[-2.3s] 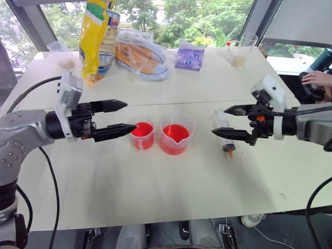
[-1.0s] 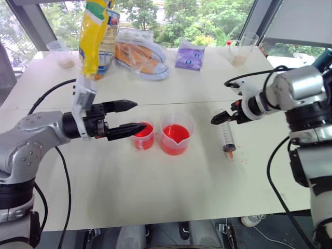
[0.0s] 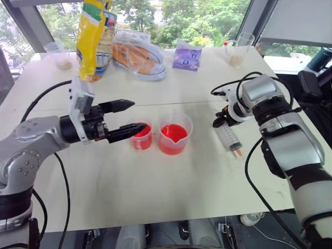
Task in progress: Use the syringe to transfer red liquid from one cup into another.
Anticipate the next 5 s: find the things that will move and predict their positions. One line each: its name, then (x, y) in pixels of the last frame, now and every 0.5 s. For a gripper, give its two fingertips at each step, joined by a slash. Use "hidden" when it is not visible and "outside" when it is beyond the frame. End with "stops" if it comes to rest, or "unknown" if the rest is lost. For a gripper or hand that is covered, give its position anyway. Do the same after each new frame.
clear plastic syringe: (227, 133) (207, 121) (185, 107) (174, 108) (173, 114) (172, 118) (173, 117) (174, 114) (174, 111) (175, 106) (175, 101)
left gripper: (135, 103)/(147, 125) (140, 89)/(150, 112) (147, 75)/(154, 100) (157, 74)/(163, 97) (165, 81)/(171, 100) (171, 91)/(175, 101) (173, 93)/(175, 96) (174, 89)/(176, 92) (170, 84)/(173, 90) (160, 76)/(166, 89) (150, 68)/(158, 88)
right gripper: (213, 126)/(216, 115) (194, 114)/(202, 104) (173, 101)/(186, 94) (163, 104)/(178, 96) (161, 111)/(176, 103) (161, 116)/(174, 106) (161, 114)/(175, 105) (162, 113)/(176, 104) (163, 111)/(176, 103) (163, 107)/(177, 99) (163, 103)/(177, 95)

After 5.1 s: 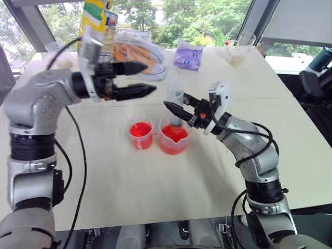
clear plastic syringe: (175, 100) (165, 92) (152, 92) (138, 92) (137, 93) (134, 91) (133, 92) (136, 86) (186, 72) (221, 110) (224, 127)
left gripper: (148, 66)/(157, 88) (135, 56)/(143, 71) (134, 54)/(140, 65) (133, 53)/(136, 58) (133, 58)/(135, 60) (130, 59)/(132, 62) (130, 62)/(132, 65) (123, 70)/(132, 88) (121, 81)/(132, 101) (124, 89)/(135, 110) (127, 95)/(137, 117)
right gripper: (163, 102)/(177, 94) (153, 93)/(167, 85) (139, 93)/(152, 84) (125, 93)/(138, 84) (123, 94)/(137, 85) (119, 89)/(133, 79) (118, 90)/(133, 79) (122, 80)/(137, 72) (174, 61)/(184, 58) (209, 99)/(218, 94) (215, 114)/(228, 109)

